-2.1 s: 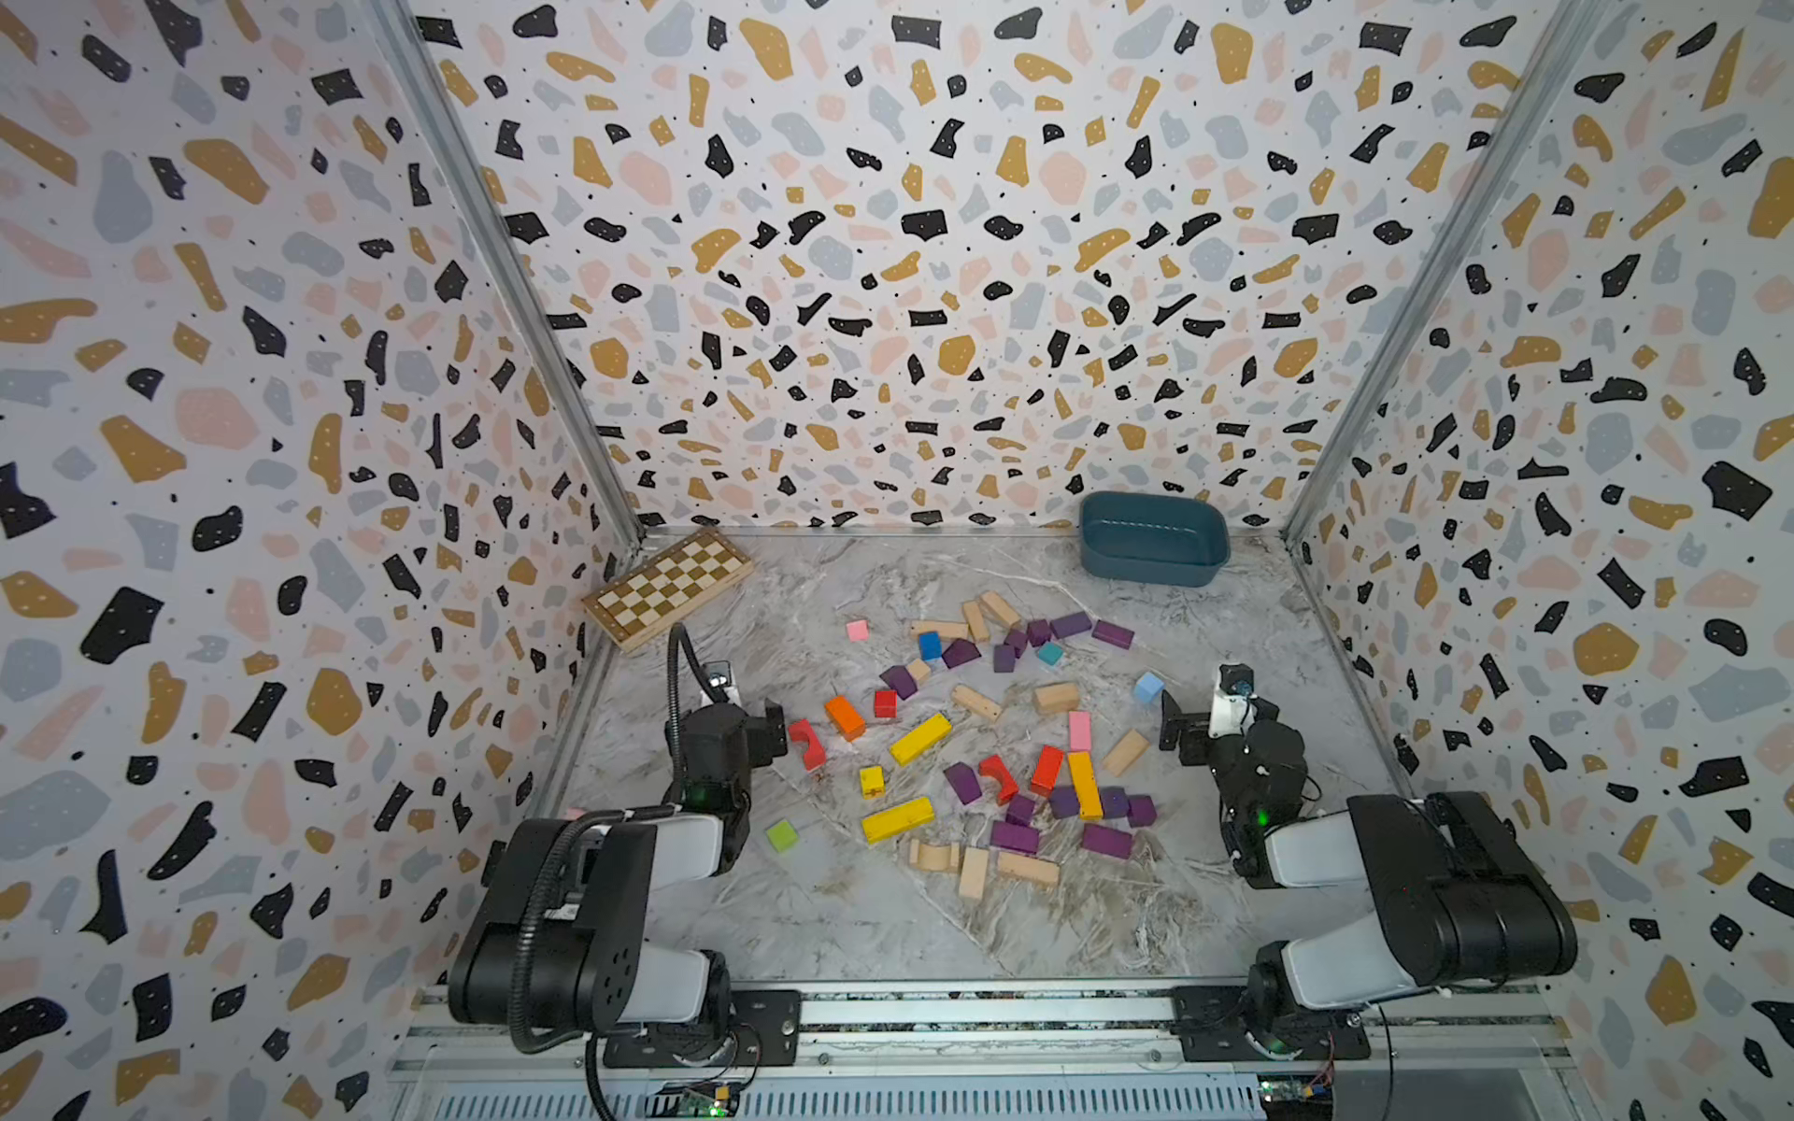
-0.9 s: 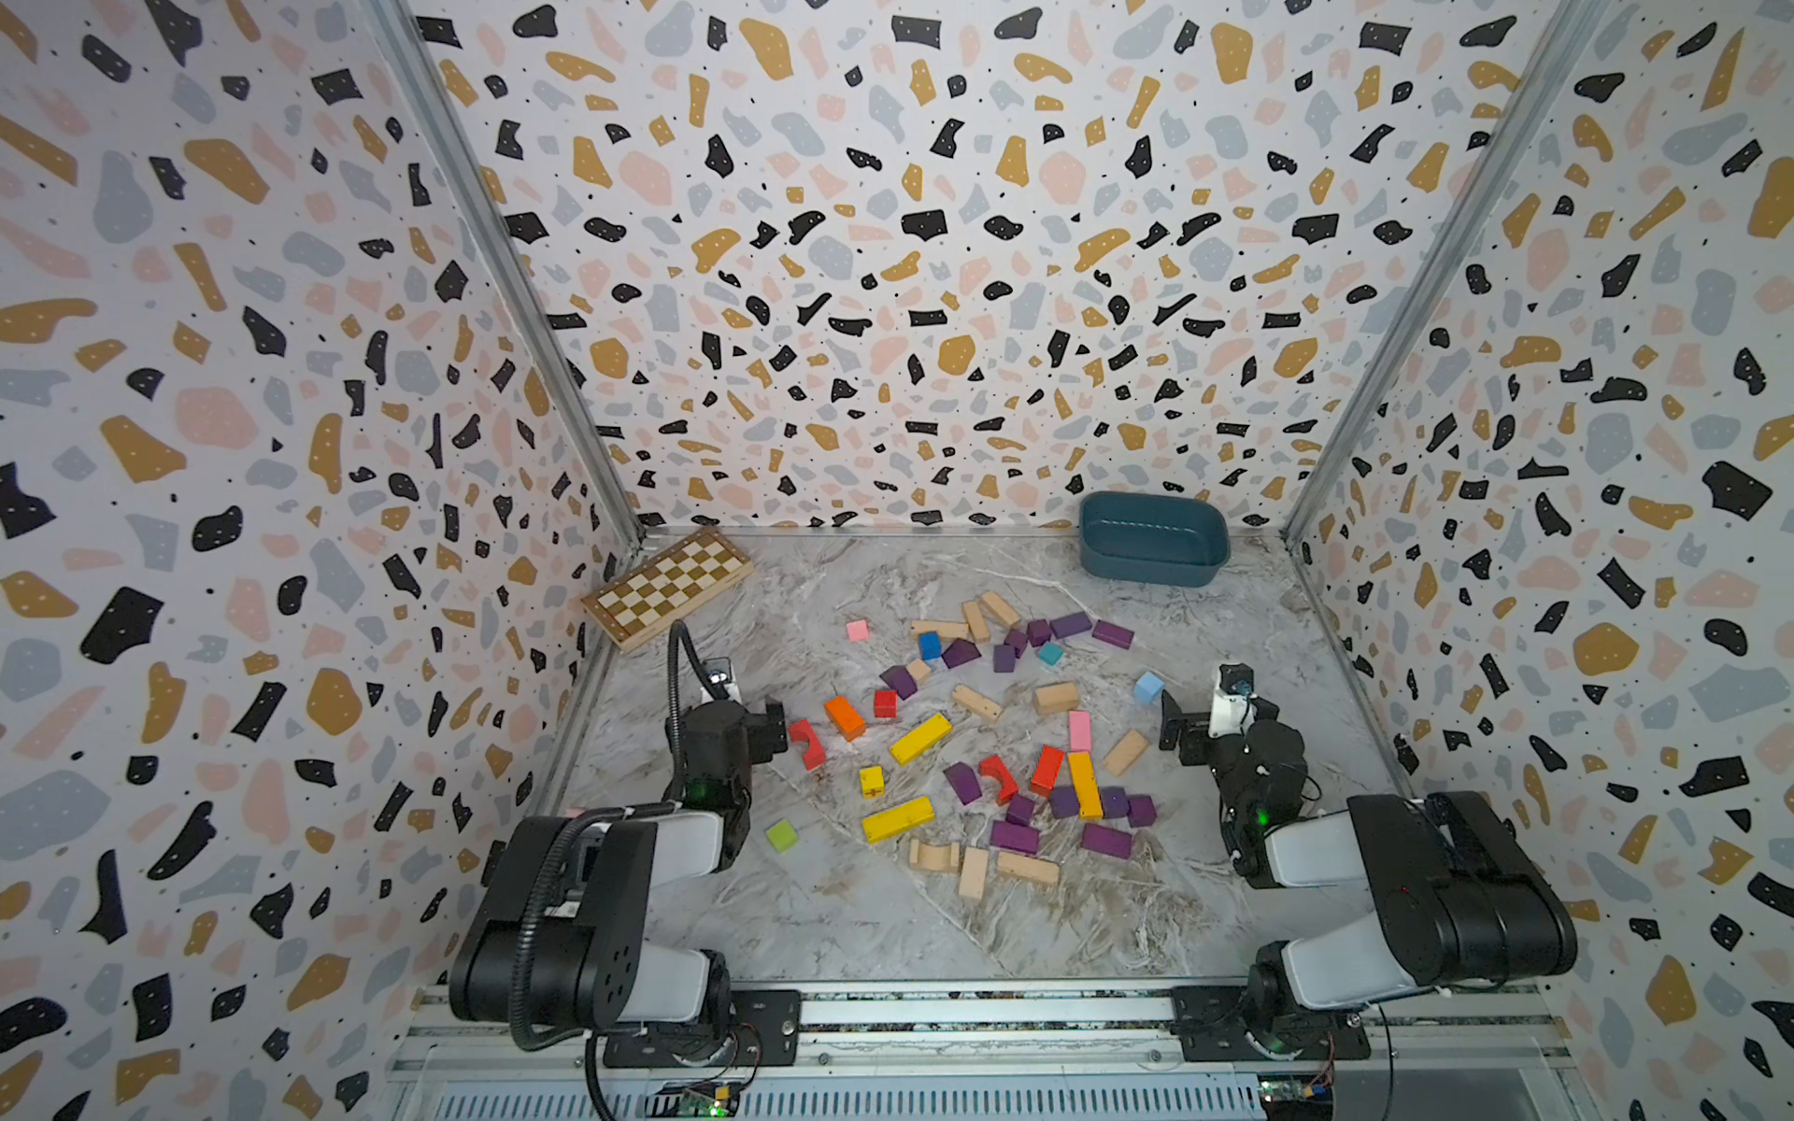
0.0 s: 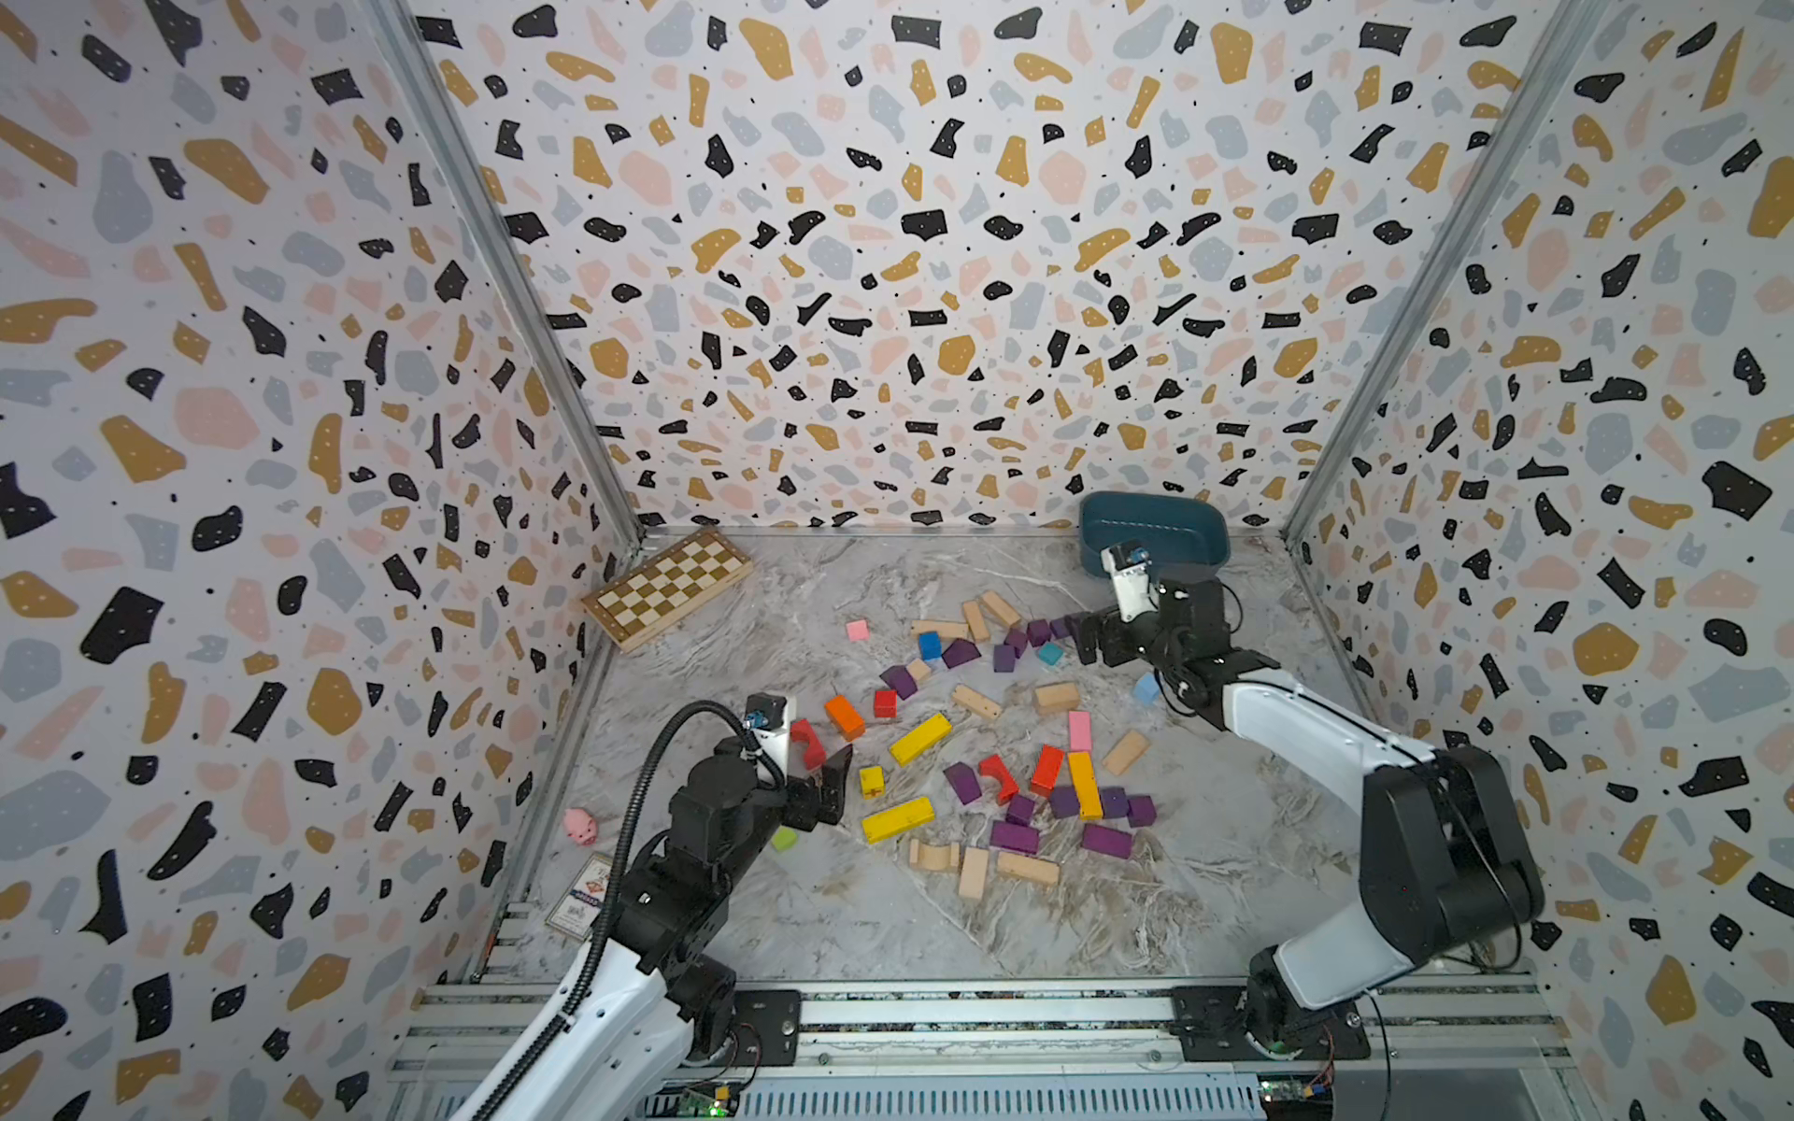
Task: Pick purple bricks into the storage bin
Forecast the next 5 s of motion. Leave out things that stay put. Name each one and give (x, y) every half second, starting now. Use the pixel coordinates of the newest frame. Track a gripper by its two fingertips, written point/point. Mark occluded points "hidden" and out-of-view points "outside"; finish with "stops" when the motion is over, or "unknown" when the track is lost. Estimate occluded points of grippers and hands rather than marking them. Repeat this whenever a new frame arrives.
long purple brick: (1113, 633) (1113, 633) (1113, 633) (1113, 633) (1113, 633) (1113, 633) (1113, 633) (1113, 614) (1116, 514) (1120, 555) (1116, 555)
left gripper: (782, 729)/(849, 745) (779, 737)/(847, 757) (779, 759)/(849, 782) stops
right gripper: (1065, 628)/(1116, 608) (1085, 617)/(1104, 597) (1113, 622)/(1127, 600) (1099, 628)/(1115, 606) (1088, 637)/(1107, 615) (1091, 642)/(1107, 620) (1099, 641)/(1110, 622) (1100, 622)/(1111, 603) (1105, 519)/(1116, 503) (1107, 551)/(1119, 536) (1116, 521)/(1132, 504)

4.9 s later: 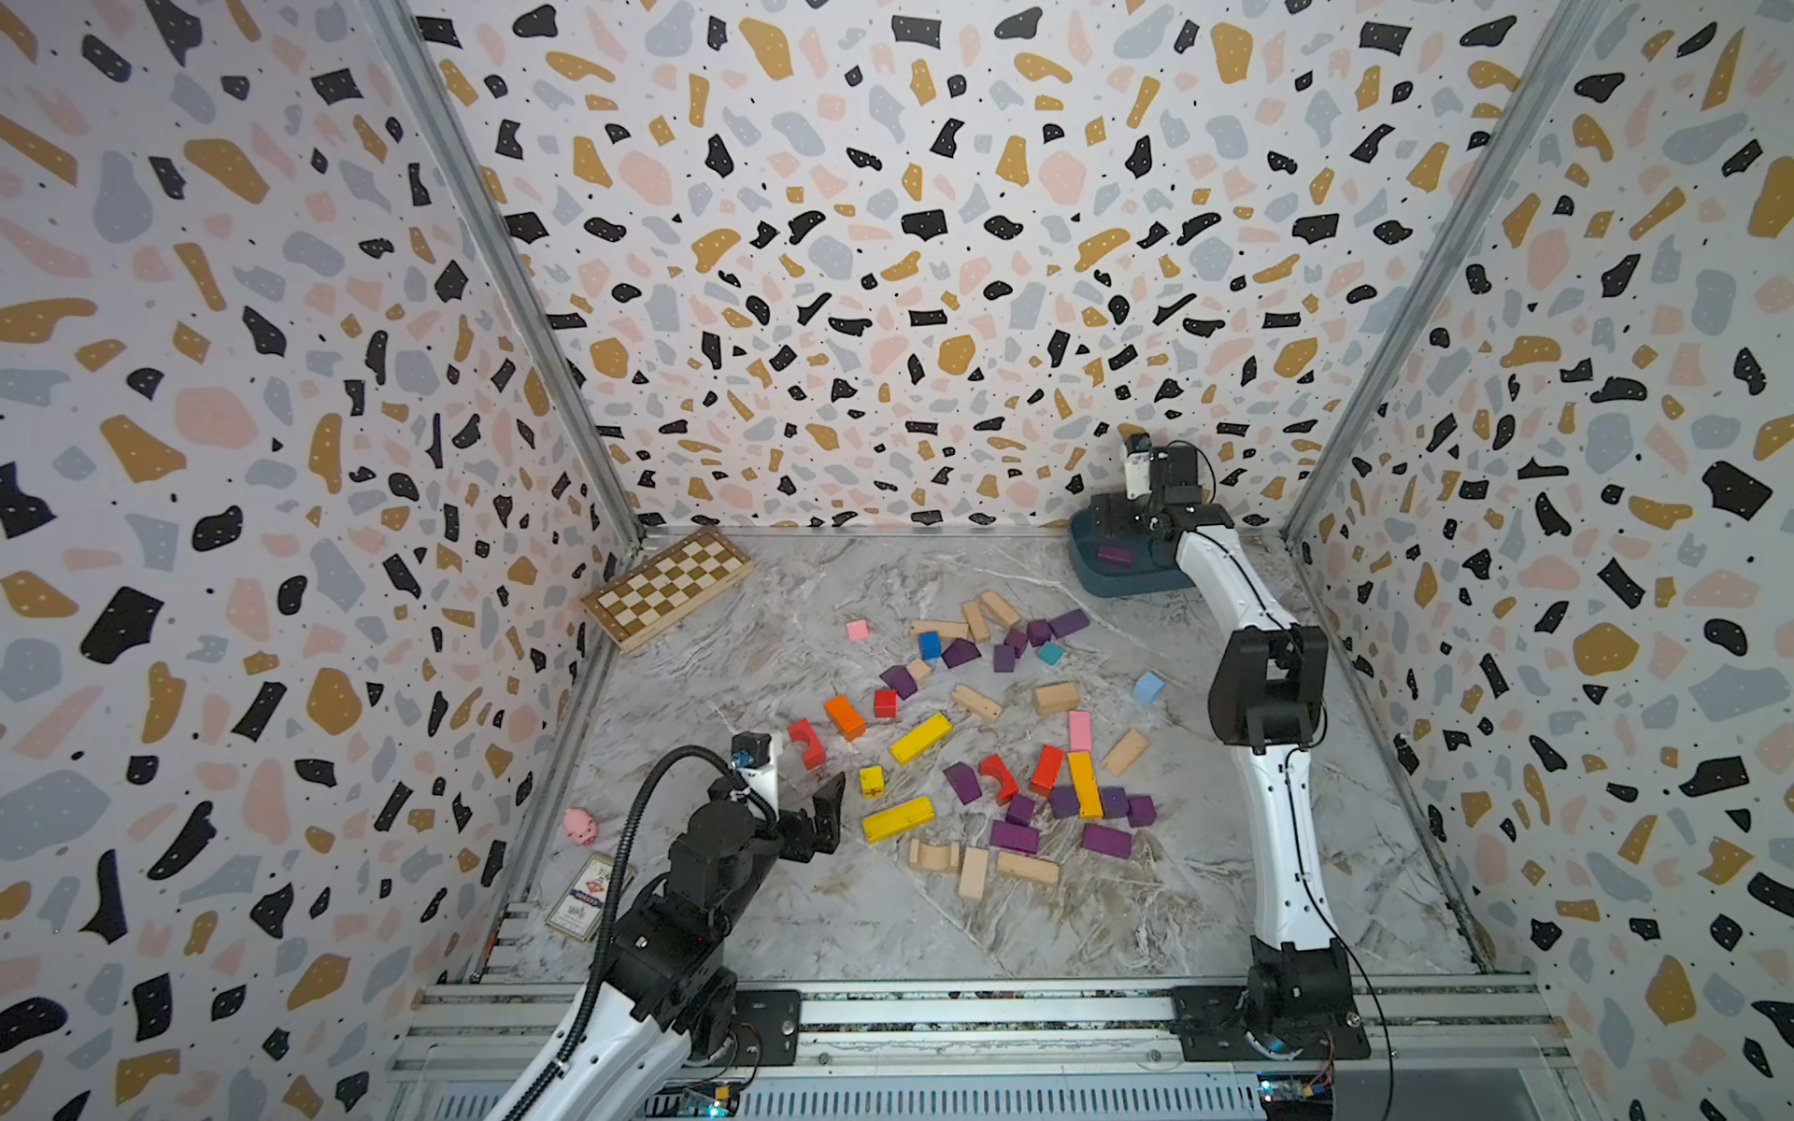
teal storage bin: (1144, 546) (1144, 546) (1144, 546) (1141, 546) (1136, 546) (1099, 552) (1045, 568) stops
long purple brick: (1116, 555) (1116, 555) (1116, 555) (1113, 555) (1108, 554) (1075, 568) (1029, 594) hidden hidden hidden hidden
plain wooden block: (1001, 608) (1001, 608) (1001, 608) (1001, 608) (1001, 608) (990, 611) (970, 618) (956, 625) stops
right gripper: (1093, 524)/(1110, 507) (1208, 510)/(1219, 490) (1181, 540)/(1195, 523) (1172, 544)/(1186, 527) (1172, 548)/(1184, 532) (1155, 558)/(1163, 544) (1112, 572)/(1118, 557) (1107, 586)/(1116, 569) (1082, 625)/(1095, 604) (1057, 664)/(1074, 639) (1055, 651)/(1072, 630)

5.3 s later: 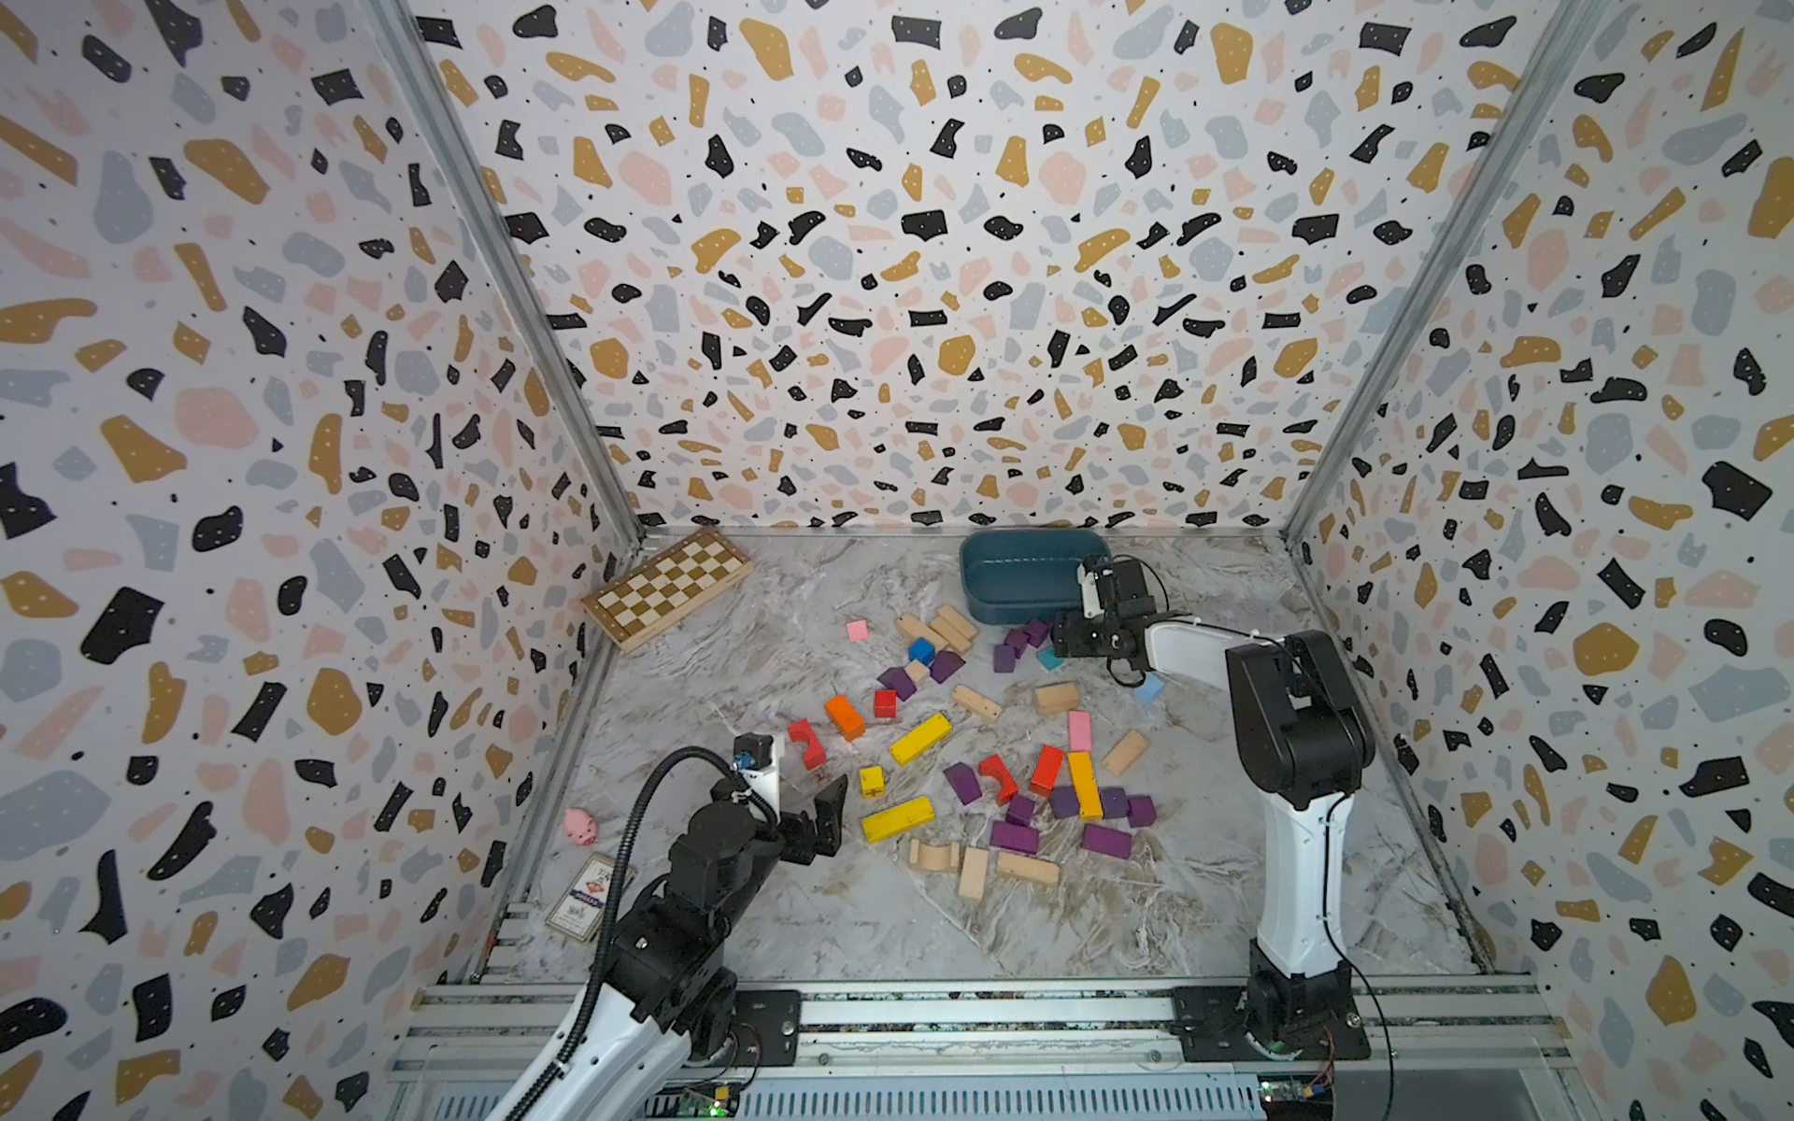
long purple brick: (1071, 639) (1073, 638) (1077, 610) (1065, 546) (1070, 556) (1073, 566) hidden hidden hidden hidden hidden
right gripper: (1054, 645)/(1071, 625) (1061, 645)/(1072, 625) (1066, 617)/(1074, 599) (1051, 552)/(1062, 535) (1056, 561)/(1067, 545) (1056, 565)/(1070, 547) (1030, 561)/(1055, 540) (1019, 612)/(1049, 590) (1024, 652)/(1052, 629) stops

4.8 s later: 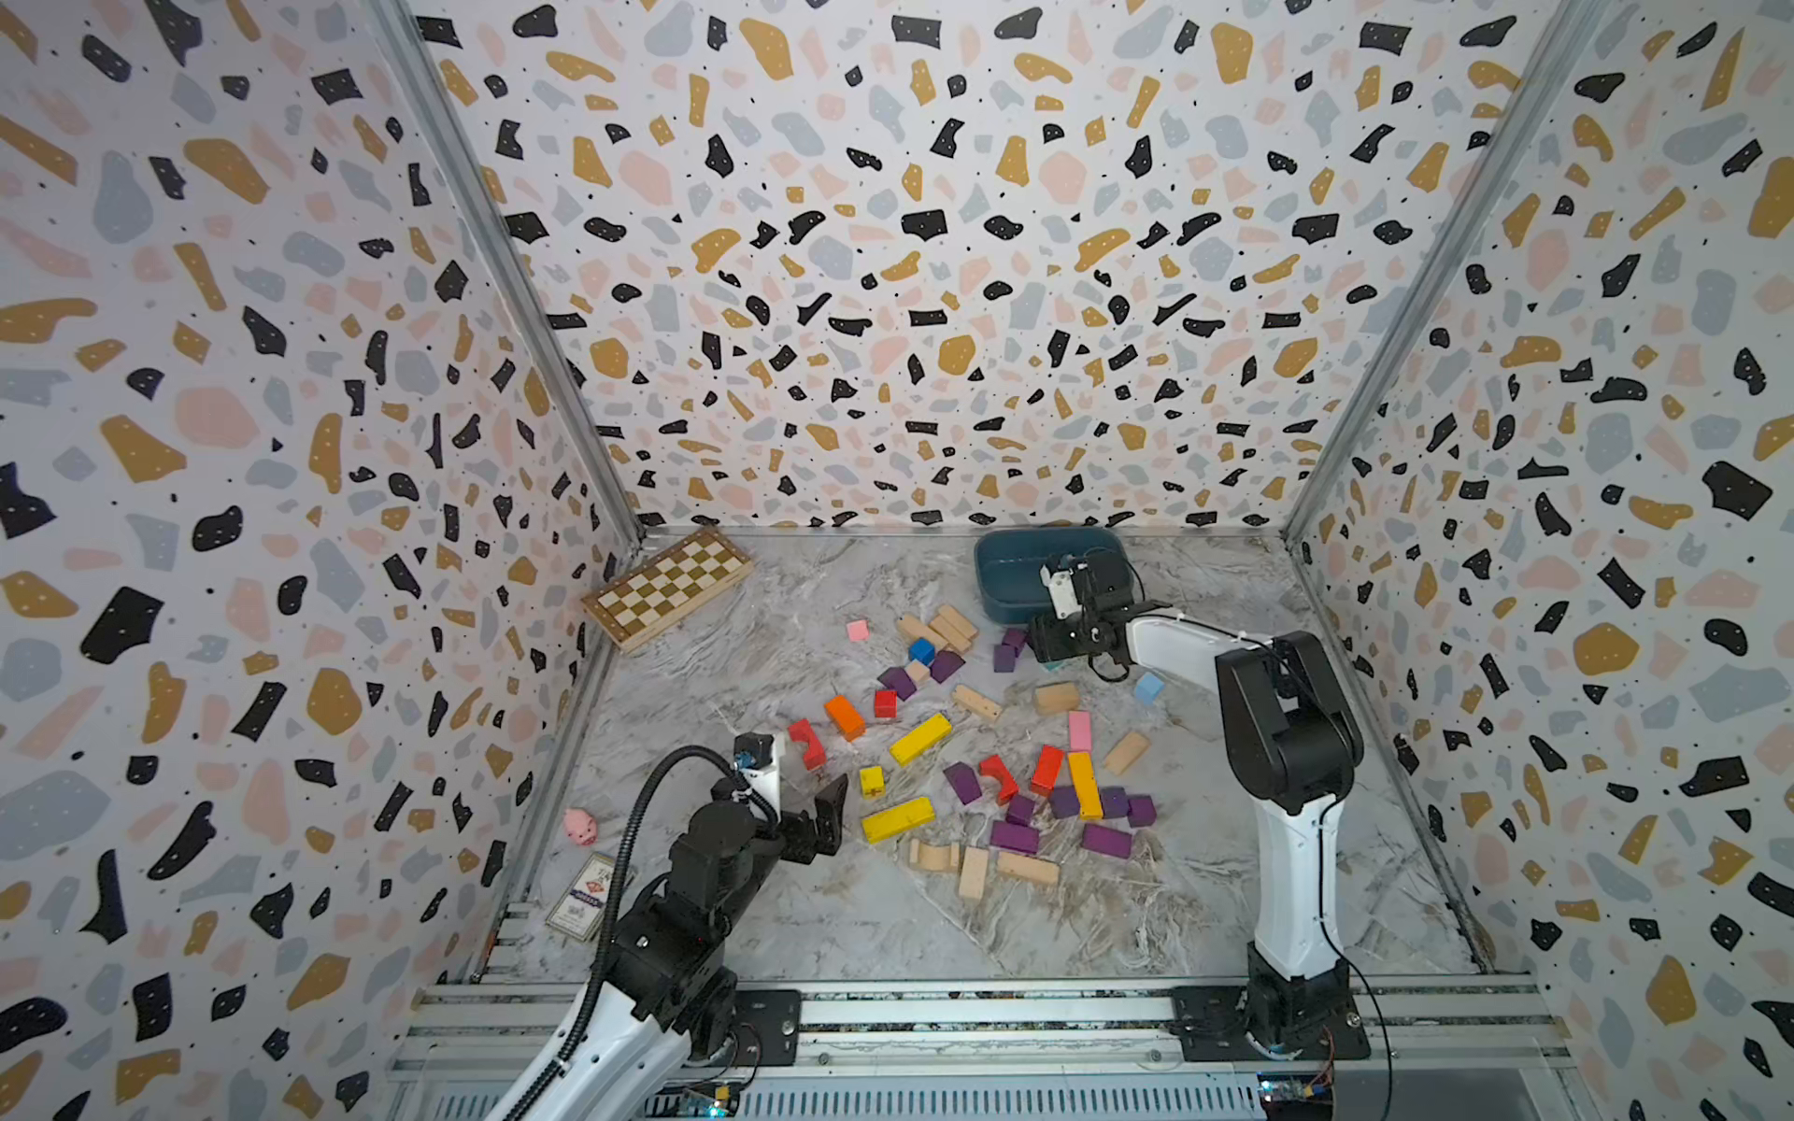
purple cube: (1037, 633) (1034, 633) (1034, 636) (1040, 617) (1020, 560) (1012, 572) stops
right gripper: (1029, 647)/(1046, 625) (1023, 642)/(1037, 625) (1026, 645)/(1037, 628) (1029, 625)/(1043, 608) (1012, 566)/(1026, 552) (1004, 577)/(1018, 563) (1004, 577)/(1024, 557) (1004, 568)/(1027, 549) (1006, 605)/(1031, 584) (1043, 698)/(1069, 674) (1088, 773)/(1109, 746)

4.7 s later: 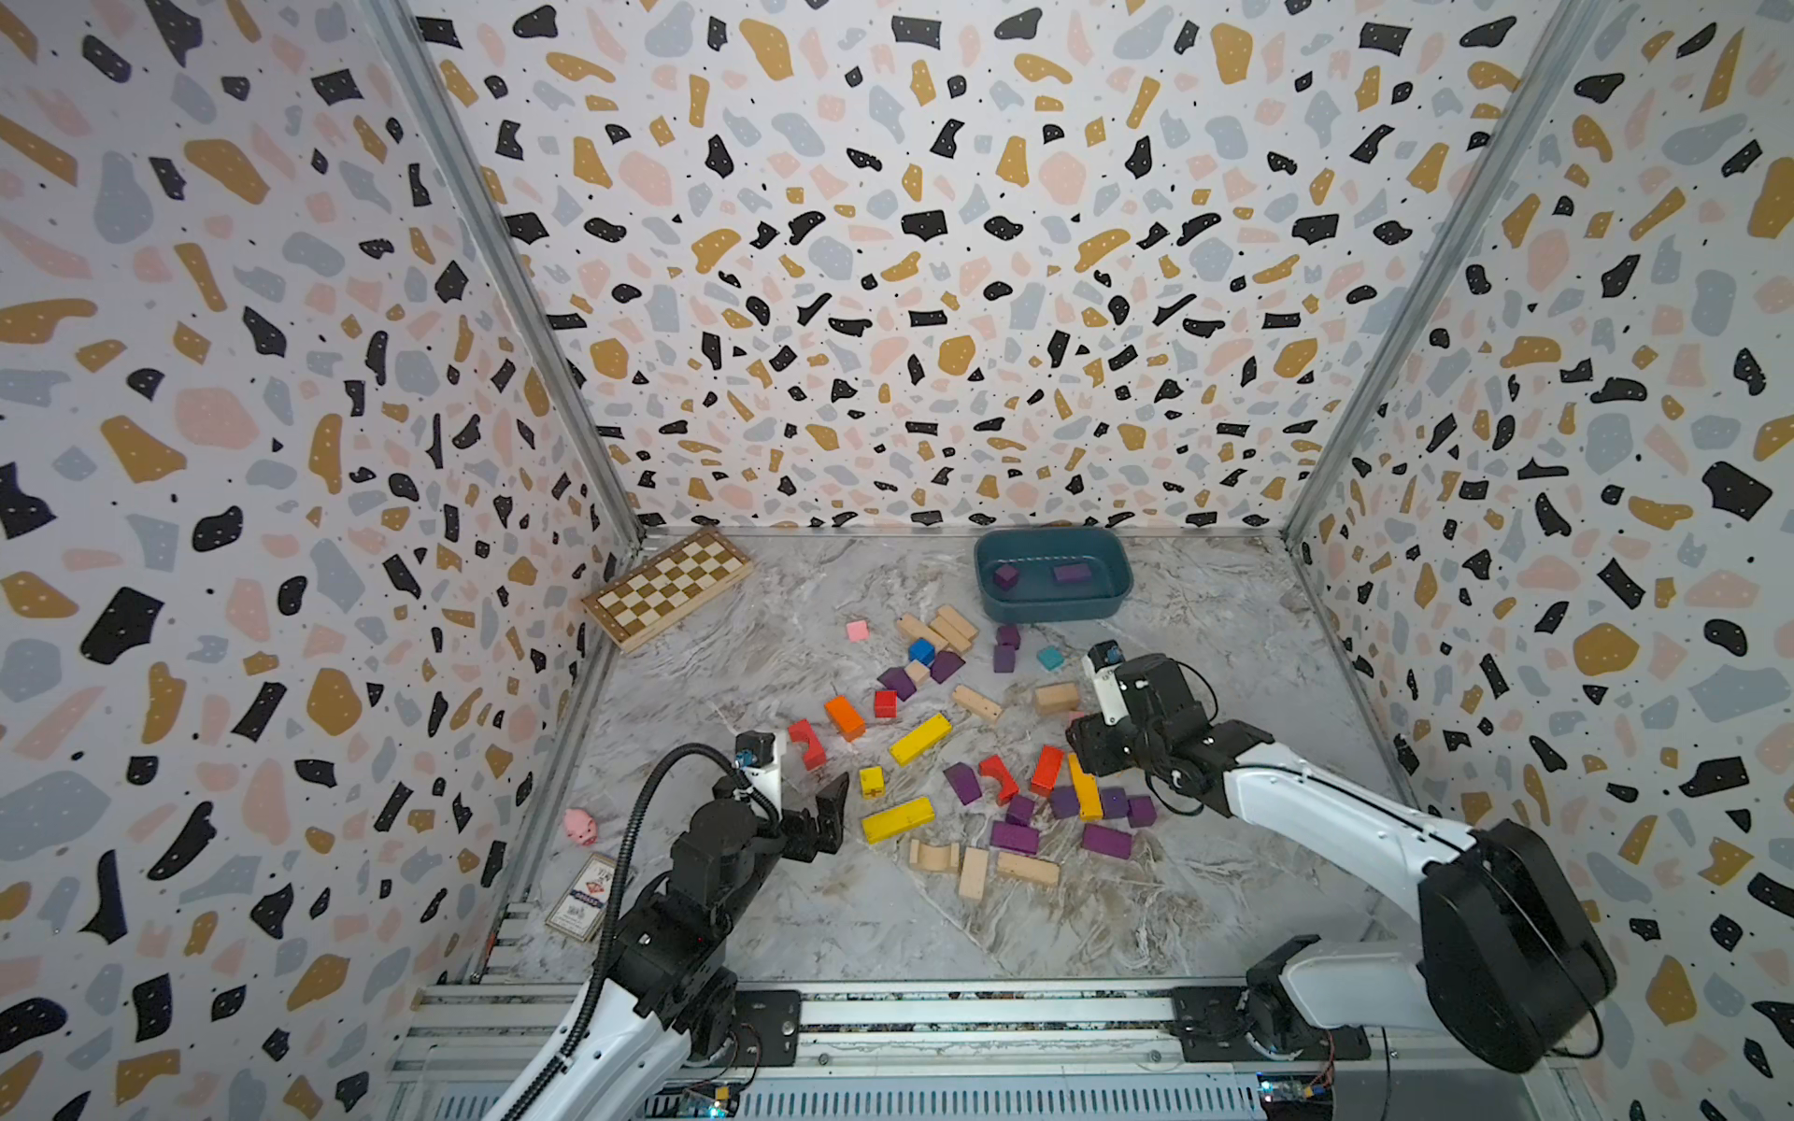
purple cube: (1141, 810) (1141, 810) (1141, 810) (1141, 810) (1140, 808) (1132, 779) (1107, 719) (1064, 600) (1052, 565) stops
right gripper: (1068, 745)/(1093, 720) (1106, 797)/(1123, 768) (1127, 824)/(1138, 793) (1130, 822)/(1140, 795) (1132, 819)/(1140, 794) (1122, 790)/(1132, 765) (1096, 729)/(1107, 705) (1054, 608)/(1065, 589) (1042, 572)/(1055, 554) stops

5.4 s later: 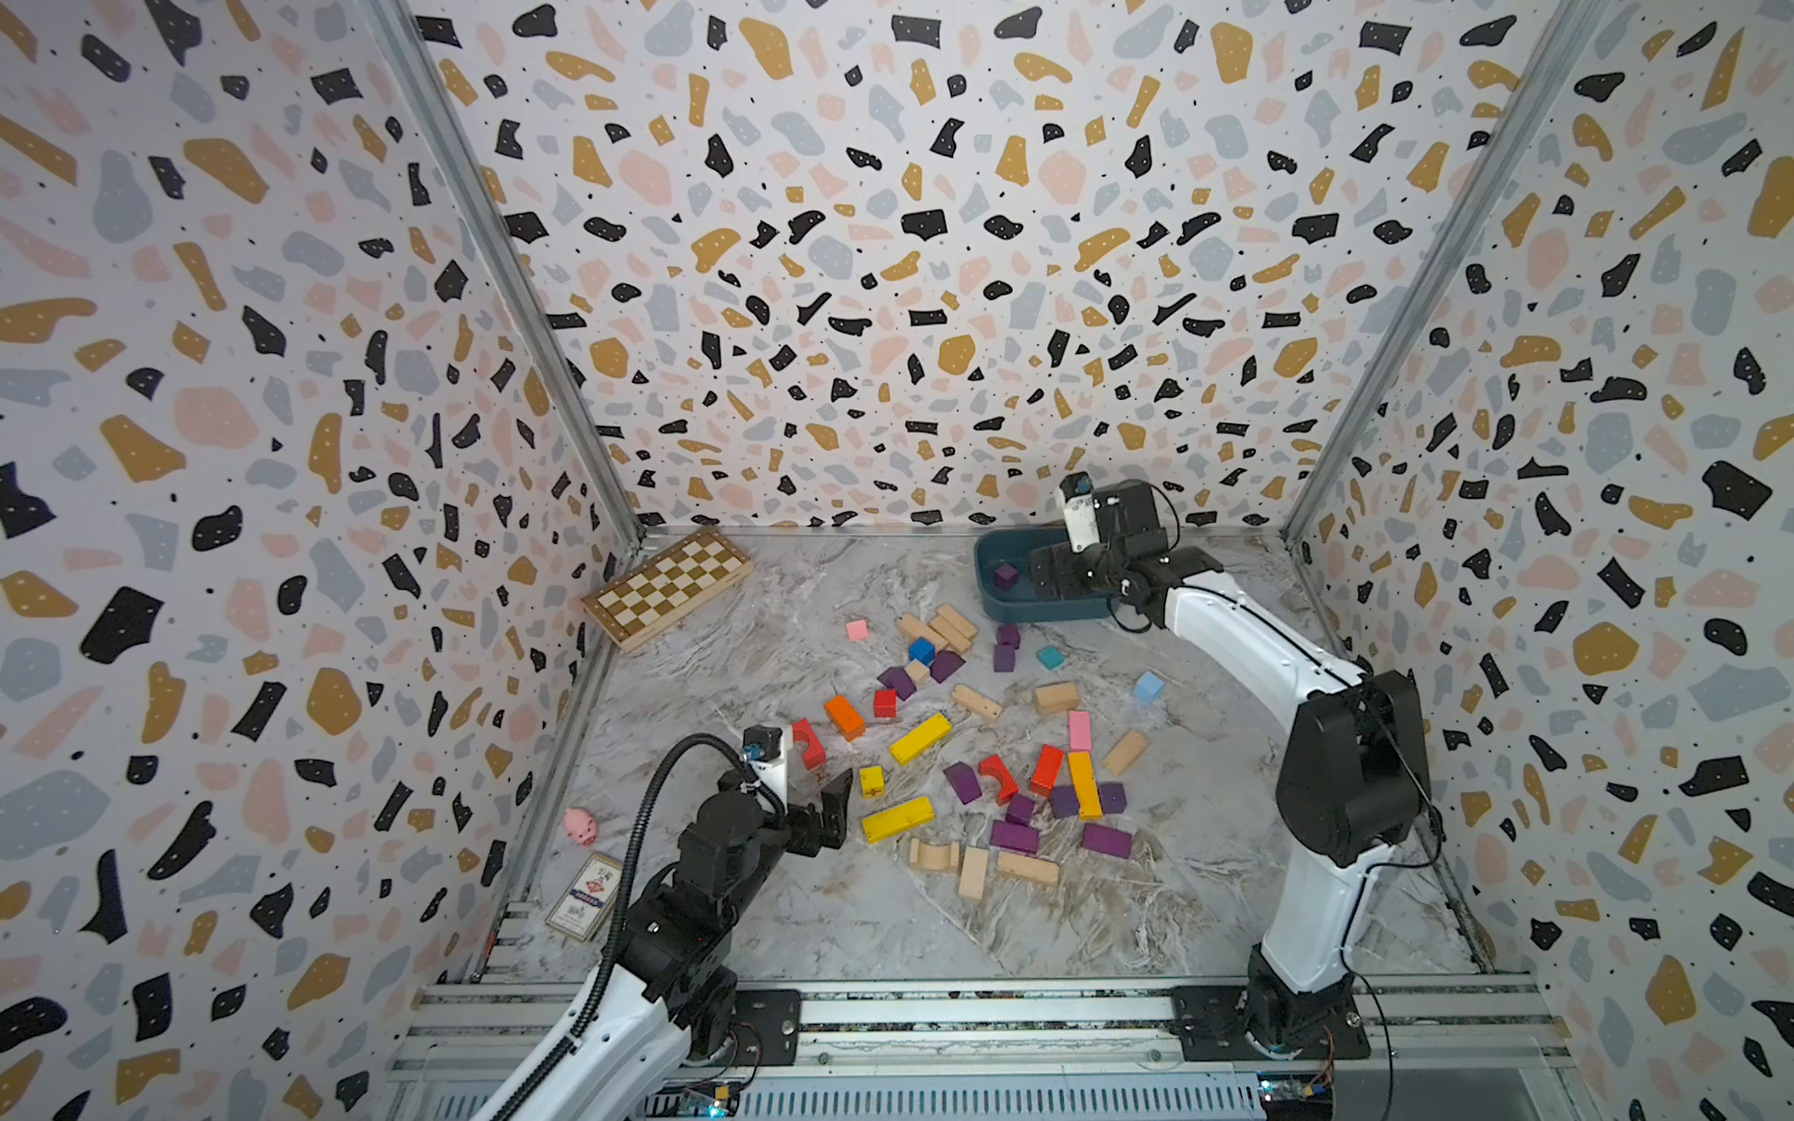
purple cube: (1113, 799) (1113, 799) (1113, 799) (1113, 799) (1113, 799) (1113, 778) (1114, 684) (1116, 566) (1112, 570) stops
right gripper: (1034, 572)/(1054, 549) (1055, 666)/(1073, 641) (1075, 760)/(1092, 733) (1088, 795)/(1103, 767) (1099, 808)/(1111, 782) (1102, 789)/(1113, 764) (1103, 694)/(1114, 671) (1104, 575)/(1116, 555) (1101, 578)/(1112, 558) stops

